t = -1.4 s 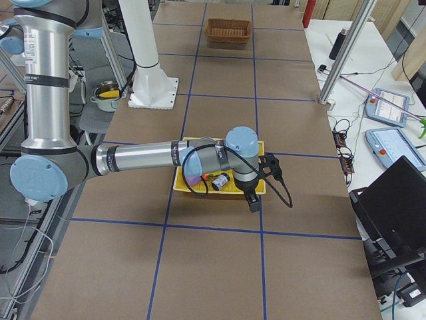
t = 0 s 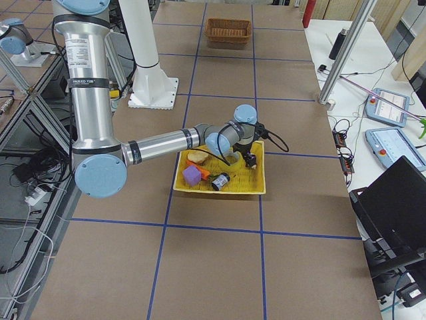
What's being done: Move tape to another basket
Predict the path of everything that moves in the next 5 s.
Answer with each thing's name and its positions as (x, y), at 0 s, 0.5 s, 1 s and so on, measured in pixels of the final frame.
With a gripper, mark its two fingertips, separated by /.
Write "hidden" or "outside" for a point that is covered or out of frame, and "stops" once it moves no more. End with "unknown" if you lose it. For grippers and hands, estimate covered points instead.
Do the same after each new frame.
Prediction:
yellow tape roll: (232, 160) (232, 160) (232, 160) (237, 152) (243, 141) (246, 118) (243, 89) (239, 60) (237, 50) (236, 47) (235, 45)
robot's left gripper: outside outside outside outside outside outside outside/(247, 3) (253, 17)/(248, 17) (244, 29)/(240, 26) (235, 37)/(230, 32) (235, 37)/(229, 32)
robot's right gripper: (235, 152)/(247, 165) (232, 157)/(243, 170) (234, 162)/(239, 167) (237, 159)/(240, 162) (246, 145)/(248, 148) (253, 114)/(255, 117) (247, 79)/(248, 83) (240, 60)/(241, 63) (235, 52)/(236, 56) (234, 50)/(235, 53) (233, 48)/(235, 52)

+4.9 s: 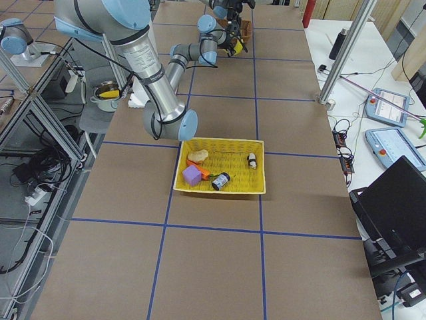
yellow tape roll: (235, 45) (235, 44) (235, 44) (235, 44) (235, 44) (236, 34) (236, 24) (236, 16) (233, 15) (234, 19) (235, 23)
robot's left gripper: (235, 37)/(229, 32) (235, 38)/(229, 33) (234, 38)/(230, 35) (234, 39)/(230, 36) (234, 39)/(231, 37) (234, 39)/(231, 36) (236, 25)/(235, 23) (236, 12)/(235, 10) (232, 13)/(232, 11) stops
robot's right gripper: (234, 49)/(235, 52) (234, 47)/(235, 50) (234, 46)/(235, 49) (231, 39)/(235, 53) (231, 44)/(235, 59) (243, 56)/(247, 71) (252, 65)/(256, 80) (255, 69)/(259, 84) stops

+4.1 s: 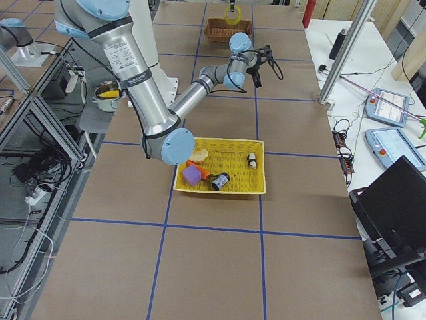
robot's left gripper: (232, 14)/(232, 12) (232, 14)/(231, 10) (233, 13)/(232, 10) (244, 6)/(242, 3) outside outside outside outside outside outside outside
robot's right gripper: (256, 70)/(260, 85) (256, 71)/(260, 86) (258, 72)/(262, 87) (268, 86)/(272, 101) (275, 102)/(280, 116) (279, 116)/(284, 132) (280, 132)/(286, 147) (274, 152)/(281, 170) (249, 193)/(256, 214) (229, 213)/(233, 237) (228, 215)/(231, 239)

